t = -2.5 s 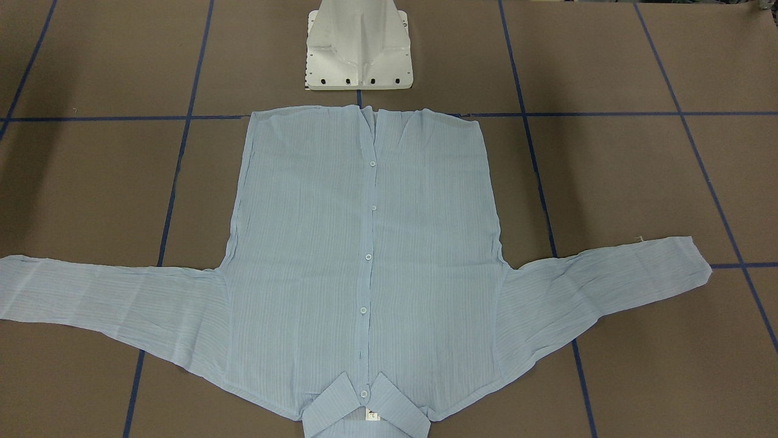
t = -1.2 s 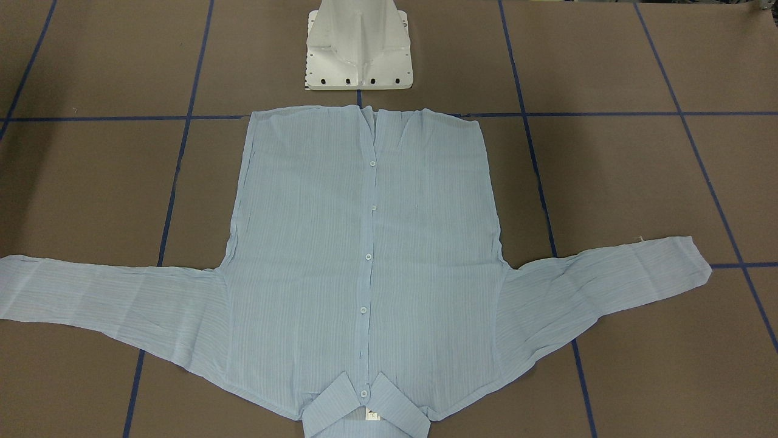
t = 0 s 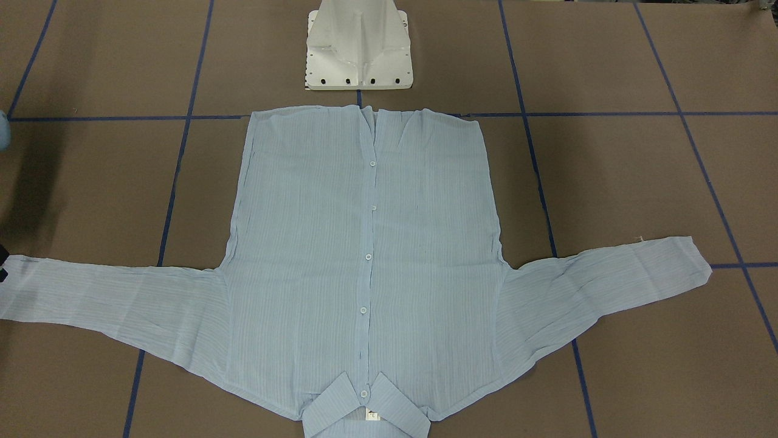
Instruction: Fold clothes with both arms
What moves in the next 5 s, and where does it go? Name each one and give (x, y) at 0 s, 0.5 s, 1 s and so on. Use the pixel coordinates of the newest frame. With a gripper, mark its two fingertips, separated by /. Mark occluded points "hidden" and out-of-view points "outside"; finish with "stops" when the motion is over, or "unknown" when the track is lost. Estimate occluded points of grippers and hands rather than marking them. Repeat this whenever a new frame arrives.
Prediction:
light blue button-up shirt: (362, 273) (362, 273) (363, 273) (367, 273) (371, 273) (385, 271) (396, 269) stops
robot's right gripper: (3, 278)/outside (12, 281)/outside (10, 282)/outside (0, 285)/outside (36, 309)/(36, 309) (181, 324)/(180, 325) (326, 312)/(325, 312) (411, 276)/(411, 276) (446, 251)/(426, 259) (432, 253)/(382, 262) (305, 289)/(246, 292)

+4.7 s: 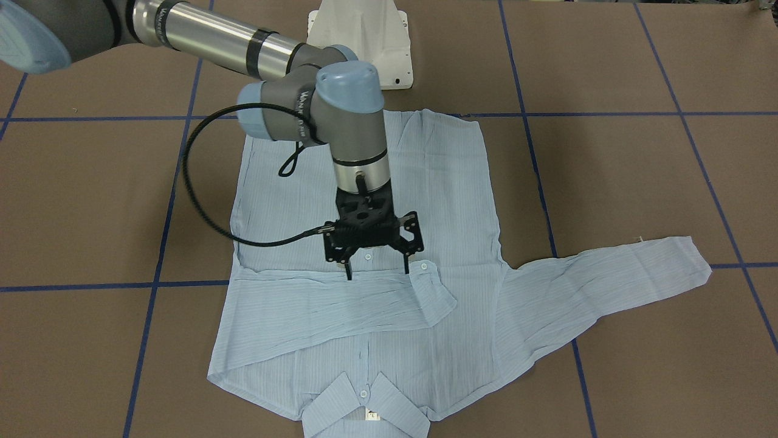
robot's left gripper: outside outside (777, 243)/(732, 231) (715, 247)/(690, 242) (701, 245)/(677, 240) (698, 245)/(674, 240) (696, 245)/(673, 240) (690, 244)/(676, 241) (682, 243)/(682, 242) (663, 239)/(663, 239) (604, 249)/(603, 249)
robot's right gripper: (404, 271)/(352, 277) (241, 284)/(178, 289) (48, 260)/outside (4, 251)/outside (1, 249)/outside (1, 247)/outside stops

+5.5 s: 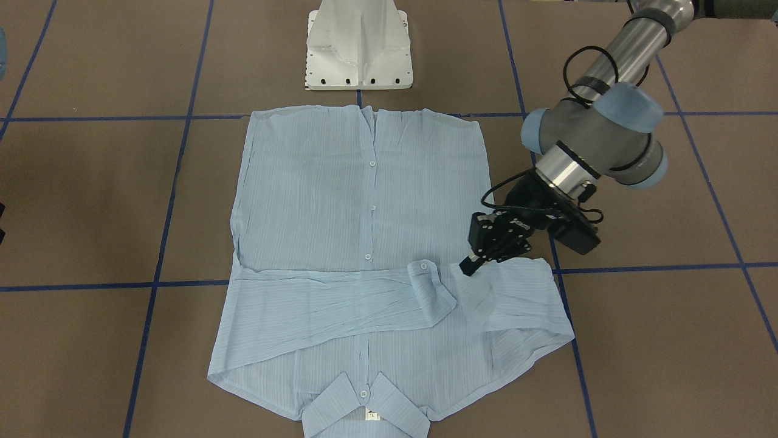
robot's left gripper: (470, 271)/(470, 271) (370, 262)/(370, 262) (313, 244)/(313, 244) (310, 230)/(284, 219) (355, 200)/(315, 175) (441, 179)/(404, 156) (506, 151)/(470, 135) (503, 139)/(469, 130) (479, 135)/(465, 132) stops
robot's right gripper: outside outside outside (1, 241)/outside (57, 218)/outside (168, 170)/(117, 173) (217, 131)/(175, 131) (231, 121)/(191, 120) stops

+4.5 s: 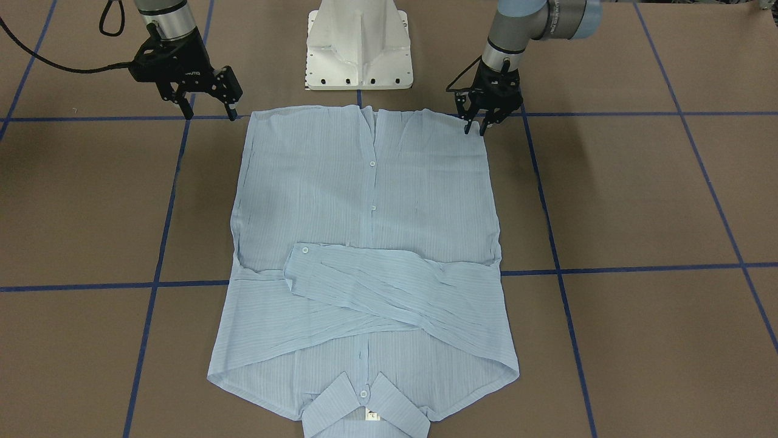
robot's left gripper: (480, 135)/(466, 133) (483, 135)/(469, 133) (482, 134)/(470, 132) (473, 130)/(472, 130) stops
robot's right gripper: (233, 120)/(193, 119) (234, 121)/(193, 120) (233, 121)/(193, 120) (234, 121)/(194, 120) (246, 125)/(209, 124) (255, 121)/(233, 120) (256, 120)/(237, 120) (258, 118)/(242, 118) (260, 117)/(246, 117) (256, 117)/(254, 117) (254, 118)/(253, 118)

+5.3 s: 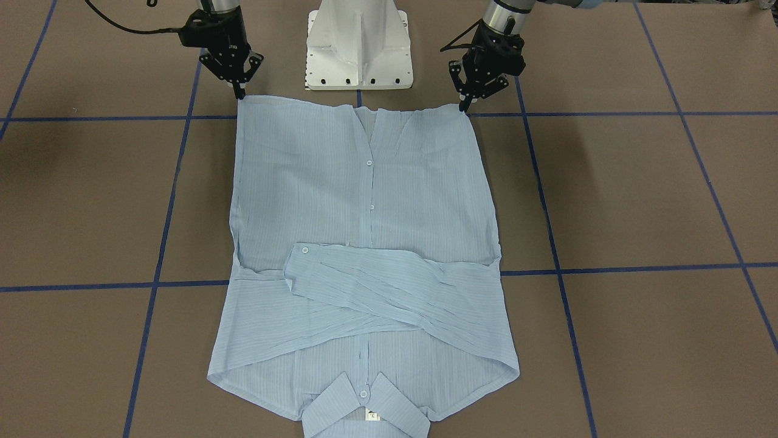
light blue button-up shirt: (362, 260) (360, 235) (357, 210) (358, 214) (362, 243) (363, 254) stops
robot's left gripper: (462, 111)/(462, 111) (468, 28)/(468, 28) (466, 42)/(466, 42) (484, 113)/(484, 113) (478, 194)/(478, 194) (485, 273)/(485, 273) (503, 285)/(503, 285) (511, 283)/(506, 282) (526, 256)/(488, 246) (509, 201)/(469, 190) (497, 189)/(461, 180)
robot's right gripper: (241, 98)/(241, 98) (216, 28)/(216, 28) (214, 31)/(213, 31) (203, 89)/(202, 88) (216, 192)/(215, 192) (216, 262)/(215, 262) (227, 268)/(226, 268) (233, 267)/(223, 265) (233, 263)/(190, 258) (233, 261)/(180, 256) (232, 262)/(179, 256)

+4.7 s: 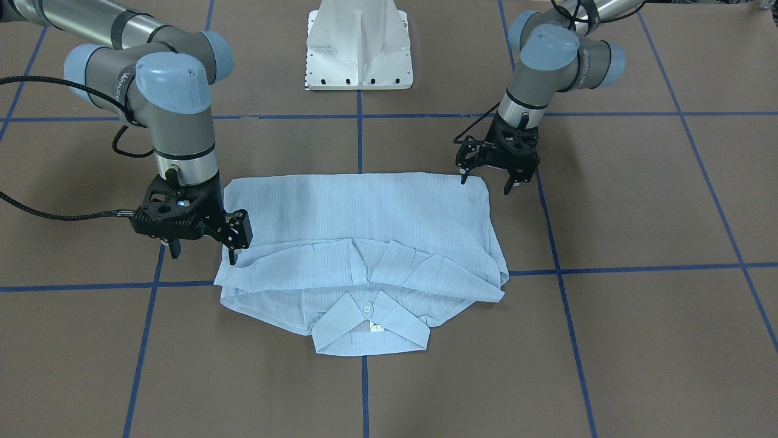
light blue button-up shirt: (362, 254) (362, 254) (362, 254) (362, 254) (409, 269) (456, 283) (493, 295) stops
robot's left gripper: (504, 193)/(464, 183) (492, 189)/(463, 182) (480, 187)/(465, 183) (477, 184)/(476, 184) (534, 202)/(533, 202) (616, 289)/(616, 289) (628, 374)/(628, 374) (650, 377)/(619, 369) (663, 367)/(607, 350) stops
robot's right gripper: (232, 262)/(180, 256) (231, 262)/(179, 256) (231, 262)/(179, 256) (231, 262)/(179, 256) (235, 261)/(183, 255) (246, 258)/(195, 252) (269, 251)/(219, 248) (336, 268)/(289, 259) (409, 281)/(368, 265) (418, 286)/(383, 271) (413, 284)/(378, 270)

